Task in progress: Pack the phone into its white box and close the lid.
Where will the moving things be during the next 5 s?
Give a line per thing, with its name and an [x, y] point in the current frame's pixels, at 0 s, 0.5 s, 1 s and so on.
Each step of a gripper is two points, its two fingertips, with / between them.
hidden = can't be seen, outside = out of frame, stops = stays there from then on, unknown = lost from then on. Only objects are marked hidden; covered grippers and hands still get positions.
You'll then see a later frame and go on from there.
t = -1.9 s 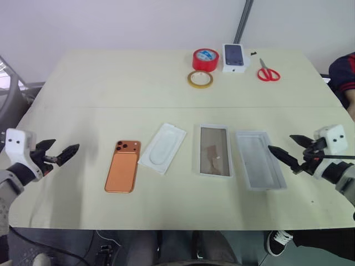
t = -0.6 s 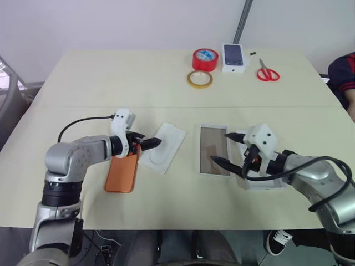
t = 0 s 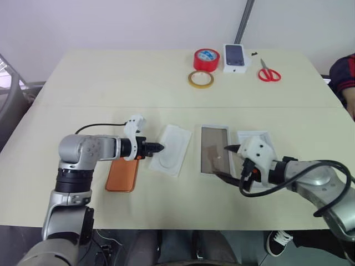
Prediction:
orange phone: [123, 167] [123, 167] [123, 167] [123, 167] [123, 167] [123, 167] [123, 167] [123, 167] [123, 167] [123, 167] [134, 166]
white moulded insert tray: [171, 150] [165, 136] [160, 122] [170, 129] [183, 141] [187, 144] stops
white box base with brown interior: [215, 151] [205, 148] [194, 145] [188, 144] stops
left gripper: [164, 147]/[161, 147] [158, 135]/[155, 135] [151, 122]/[149, 123] [161, 128]/[158, 131] [175, 139]/[172, 143] [174, 146]/[169, 146] [163, 158]/[156, 150] [151, 171]/[143, 154] [127, 155]/[110, 149] [120, 163]/[109, 164] [135, 166]/[125, 168]
right gripper: [213, 172]/[224, 148] [209, 170]/[216, 150] [205, 168]/[207, 151] [204, 166]/[206, 148] [213, 162]/[217, 144] [207, 155]/[211, 141] [194, 145]/[196, 137] [181, 136]/[182, 134] [163, 145]/[164, 144] [152, 165]/[153, 163] [152, 168]/[153, 165]

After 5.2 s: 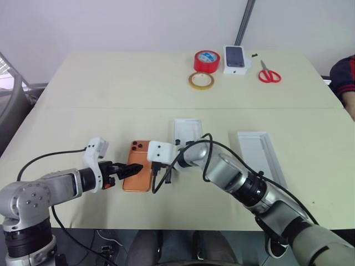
orange phone: [139, 166] [141, 166] [144, 164] [146, 162] [144, 161] [142, 160] [140, 160] [139, 161] [140, 159] [151, 144] [185, 136]
left gripper: [143, 166]/[132, 168] [144, 165]/[134, 168] [146, 163]/[138, 166] [148, 161]/[141, 165] [151, 161]/[143, 165] [155, 162]/[145, 165] [155, 159]/[145, 163] [147, 158]/[140, 162] [141, 158]/[138, 160] [151, 143]/[147, 146] [185, 136]/[182, 139]
right gripper: [153, 167]/[154, 165] [154, 166]/[155, 163] [156, 163]/[157, 160] [158, 160]/[159, 158] [156, 162]/[157, 159] [154, 163]/[155, 161] [153, 164]/[153, 162] [152, 164]/[153, 162] [156, 158]/[156, 156] [179, 132]/[180, 131] [220, 141]/[221, 140]

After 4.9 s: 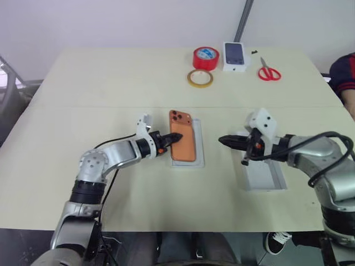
orange phone: [183, 136] [191, 139] [190, 141] [195, 145] [201, 149] [220, 163] [235, 173] [234, 173] [232, 172] stops
white box base with brown interior: [187, 144] [190, 144] [190, 144] [196, 148] [202, 151] [220, 163] [235, 174] [234, 173] [233, 172] stops
white box lid with orange phone picture: [261, 160] [261, 160] [261, 160] [262, 161] [264, 162] [271, 165] [278, 166] [278, 165] [278, 163] [254, 146] [188, 143]
left gripper: [183, 135]/[180, 138] [193, 135]/[188, 139] [194, 129]/[186, 134] [191, 137]/[186, 140] [189, 144]/[187, 146] [202, 158]/[201, 159] [213, 169]/[212, 170] [200, 169]/[199, 170] [187, 169]/[186, 171] [178, 163]/[177, 164] [174, 146]/[172, 147]
right gripper: [219, 140]/[219, 139] [225, 145]/[225, 143] [223, 145]/[224, 143] [220, 147]/[221, 145] [218, 149]/[218, 148] [233, 160]/[233, 158] [248, 168]/[248, 167] [251, 166]/[253, 166] [254, 163]/[257, 165] [239, 145]/[242, 147] [181, 137]/[184, 139]

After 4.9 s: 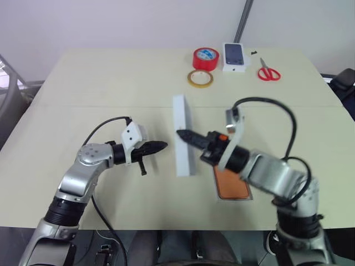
white box lid with orange phone picture: [184, 136] [205, 169] [212, 172] [219, 175] [227, 174] [231, 170] [235, 170] [235, 170] [237, 171] [234, 171] [233, 172]
left gripper: [168, 144]/[166, 145] [197, 151]/[196, 152] [193, 164]/[192, 165] [188, 177]/[187, 178] [203, 173]/[201, 174] [209, 164]/[208, 165] [213, 163]/[212, 164] [214, 165]/[213, 166] [215, 147]/[213, 148] [218, 152]/[217, 154] [159, 133]/[158, 134]
right gripper: [176, 131]/[180, 134] [199, 158]/[202, 160] [220, 161]/[223, 161] [242, 164]/[243, 163] [245, 166]/[246, 165] [248, 166]/[249, 165] [251, 166]/[252, 164] [252, 166]/[253, 164] [255, 171]/[256, 169] [244, 185]/[245, 183] [256, 141]/[257, 140]

